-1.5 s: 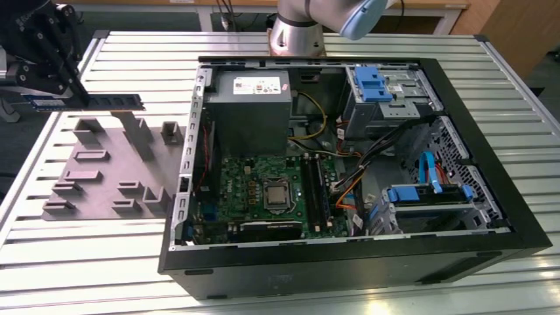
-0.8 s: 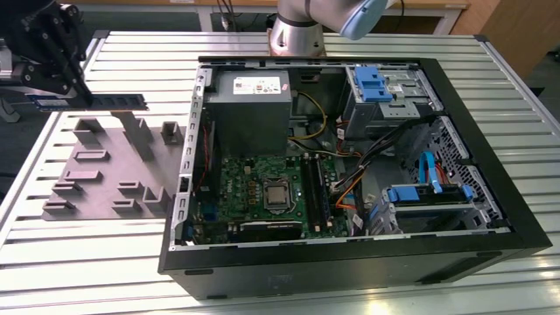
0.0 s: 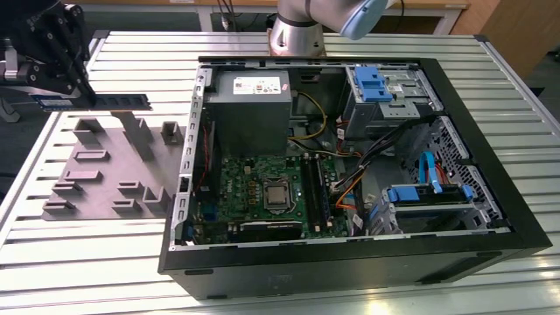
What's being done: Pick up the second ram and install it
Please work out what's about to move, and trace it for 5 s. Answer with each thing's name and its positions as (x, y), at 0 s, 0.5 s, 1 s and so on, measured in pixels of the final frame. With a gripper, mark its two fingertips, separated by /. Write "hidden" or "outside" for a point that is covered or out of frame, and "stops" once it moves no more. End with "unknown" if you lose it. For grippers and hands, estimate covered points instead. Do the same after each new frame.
blue RAM stick: (90, 102) (93, 102) (96, 102) (99, 102) (101, 102) (103, 101) (106, 101) (108, 101) (111, 101) (113, 101) (115, 101)
gripper: (87, 105)/(86, 107) (90, 105)/(89, 107) (93, 105)/(92, 107) (95, 105)/(94, 107) (97, 105)/(96, 107) (100, 105)/(99, 107) (102, 105)/(101, 107) (104, 105)/(103, 107) (107, 105)/(106, 107) (109, 105)/(108, 107) (111, 105)/(110, 107)

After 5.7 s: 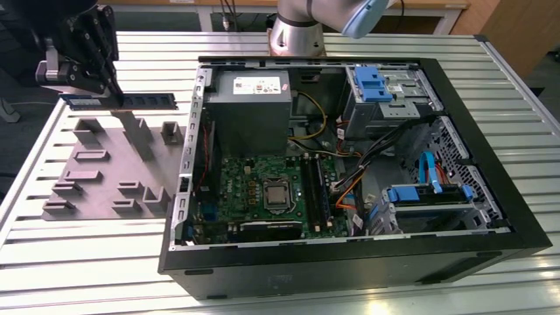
blue RAM stick: (118, 101) (121, 101) (124, 101) (126, 101) (128, 101) (130, 101) (132, 101) (134, 101) (137, 101) (139, 101) (142, 101)
gripper: (114, 104)/(114, 107) (117, 104)/(116, 107) (119, 104)/(118, 107) (121, 104)/(121, 106) (124, 104)/(123, 106) (126, 104)/(125, 106) (128, 104)/(127, 106) (130, 104)/(129, 106) (133, 104)/(132, 106) (135, 104)/(134, 106) (137, 104)/(136, 106)

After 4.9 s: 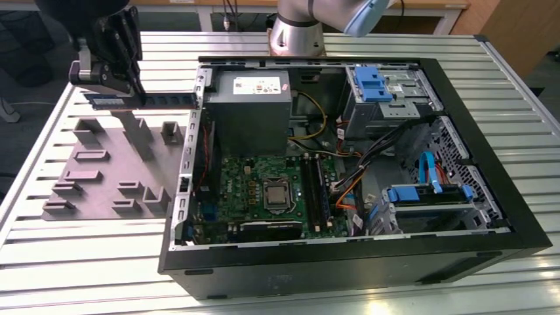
blue RAM stick: (141, 101) (149, 101) (152, 101) (155, 101) (157, 101) (158, 101) (160, 101) (161, 101) (163, 101) stops
gripper: (137, 104)/(136, 106) (145, 104)/(144, 106) (148, 104)/(147, 106) (150, 104)/(149, 106) (152, 104)/(151, 106) (153, 104)/(152, 106) (155, 104)/(154, 106) (155, 104)/(155, 106) (158, 104)/(157, 106) stops

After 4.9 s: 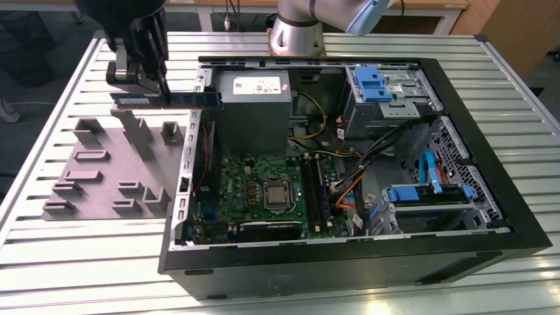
blue RAM stick: (166, 101) (168, 101) (169, 101) (171, 101) (172, 101) (172, 101) (173, 101) (174, 101) (177, 101) (180, 101) (185, 101)
gripper: (162, 104)/(161, 106) (163, 104)/(162, 106) (164, 104)/(164, 106) (165, 104)/(165, 106) (166, 104)/(166, 106) (168, 104)/(167, 106) (168, 103)/(168, 106) (169, 103)/(168, 106) (171, 103)/(170, 106) (175, 103)/(175, 106) (179, 103)/(179, 105)

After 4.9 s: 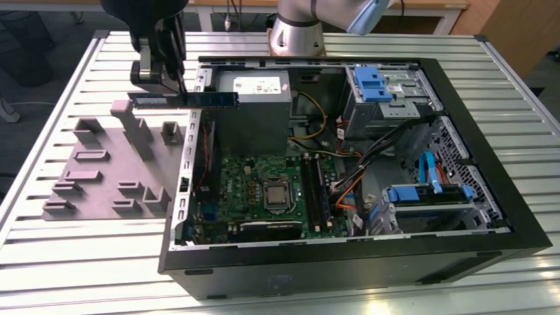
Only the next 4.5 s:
blue RAM stick: (184, 101) (188, 101) (192, 101) (196, 101) (197, 101) (197, 101) (198, 101) (200, 101) stops
gripper: (178, 103)/(178, 106) (182, 103)/(182, 105) (186, 103)/(186, 105) (190, 103)/(189, 105) (191, 103)/(190, 105) (191, 103)/(191, 105) (192, 103)/(192, 105) (194, 103)/(193, 105) stops

